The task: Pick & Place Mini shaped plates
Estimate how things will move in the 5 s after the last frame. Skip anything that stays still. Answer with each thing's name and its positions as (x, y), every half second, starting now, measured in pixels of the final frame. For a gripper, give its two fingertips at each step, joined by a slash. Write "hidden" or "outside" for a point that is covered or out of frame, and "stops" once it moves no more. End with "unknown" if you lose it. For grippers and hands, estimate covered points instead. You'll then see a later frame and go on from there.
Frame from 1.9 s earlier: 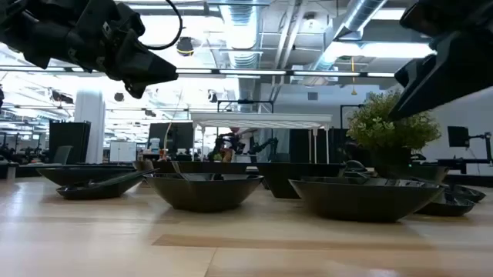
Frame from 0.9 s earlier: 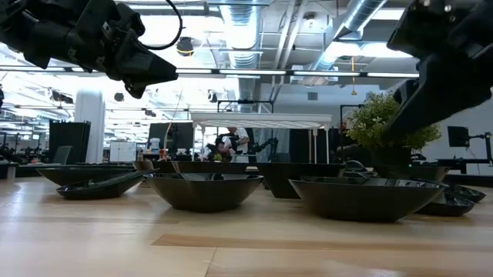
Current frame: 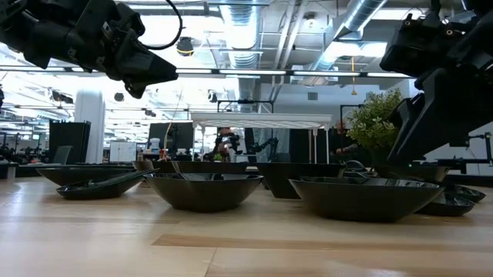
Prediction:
black teardrop mini plate: (430, 200) (430, 200) (430, 200) (433, 199) (434, 199) (435, 199) (426, 178) (409, 144) (377, 108) (313, 81) (298, 70)
robot's right gripper: (401, 157)/(392, 163) (399, 156)/(391, 162) (399, 160)/(391, 165) (403, 191)/(393, 193) (398, 188)/(389, 191) (398, 190)/(393, 192) (395, 190)/(395, 191) (398, 171)/(398, 171) (355, 98)/(355, 98) (305, 77)/(305, 77) (298, 60)/(299, 60)

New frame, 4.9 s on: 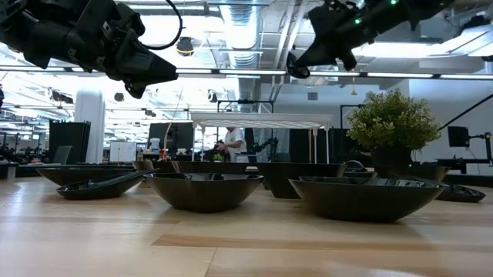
black teardrop mini plate: (297, 68) (300, 80) (302, 92) (305, 101) (307, 106) (310, 111) (312, 113) stops
robot's right gripper: (297, 63)/(297, 63) (309, 62)/(309, 62) (309, 91)/(309, 91) (302, 105)/(302, 106) (307, 110)/(307, 110) (308, 112)/(308, 112) (308, 112)/(308, 113) (310, 114)/(312, 115) (309, 94)/(312, 95) (309, 60)/(310, 61) (339, 85)/(339, 87)

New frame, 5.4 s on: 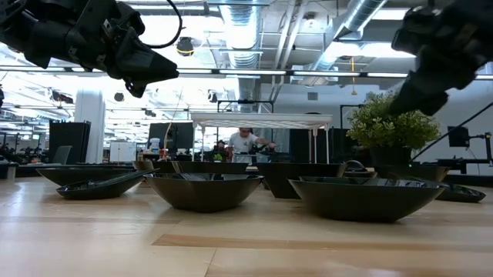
robot's right gripper: (396, 106)/(394, 110) (457, 138)/(452, 140) (443, 156)/(439, 158) (441, 157)/(435, 157) (440, 150)/(435, 152) (442, 157)/(437, 157) (442, 159)/(433, 160) (447, 183)/(436, 182) (433, 183)/(424, 182) stops

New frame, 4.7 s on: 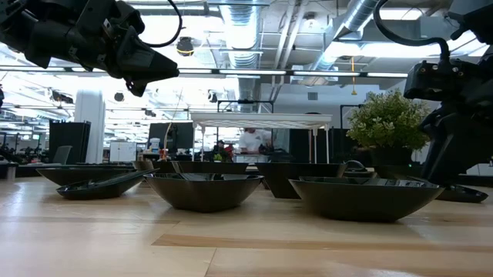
black teardrop mini plate: (452, 192) (452, 192) (452, 192) (452, 192) (452, 192) (454, 191) (451, 187) (418, 157) (325, 96) (308, 91) (309, 99)
robot's right gripper: (433, 183)/(425, 182) (433, 183)/(425, 182) (433, 183)/(426, 183) (434, 183)/(426, 183) (433, 184)/(427, 183) (435, 185)/(433, 185) (434, 185)/(434, 185) (397, 142)/(397, 142) (312, 84)/(312, 84) (318, 86)/(318, 86) (318, 90)/(318, 90)

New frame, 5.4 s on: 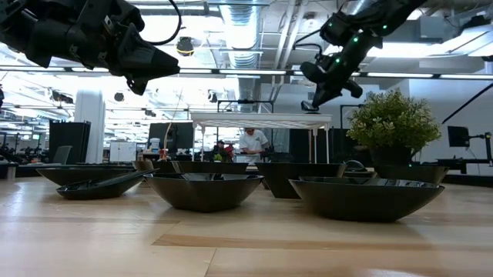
robot's right gripper: (312, 106)/(312, 106) (315, 109)/(315, 109) (316, 110)/(316, 110) (316, 110)/(316, 110) (313, 109)/(318, 110) (316, 81)/(320, 82) (328, 57)/(329, 60) (343, 93)/(342, 96) (341, 144)/(341, 146) (333, 167)/(333, 168) (327, 181)/(328, 181)

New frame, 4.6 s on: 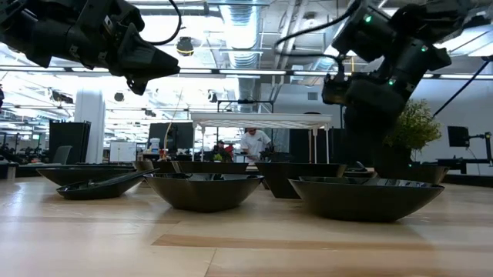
robot's right gripper: (335, 174)/(336, 174) (327, 181)/(328, 181) (325, 153)/(327, 154) (347, 148)/(351, 151) (343, 155)/(349, 159) (343, 158)/(350, 162) (344, 159)/(350, 162) (342, 159)/(352, 164) (337, 171)/(354, 178) (329, 172)/(346, 180) (332, 173)/(342, 178)

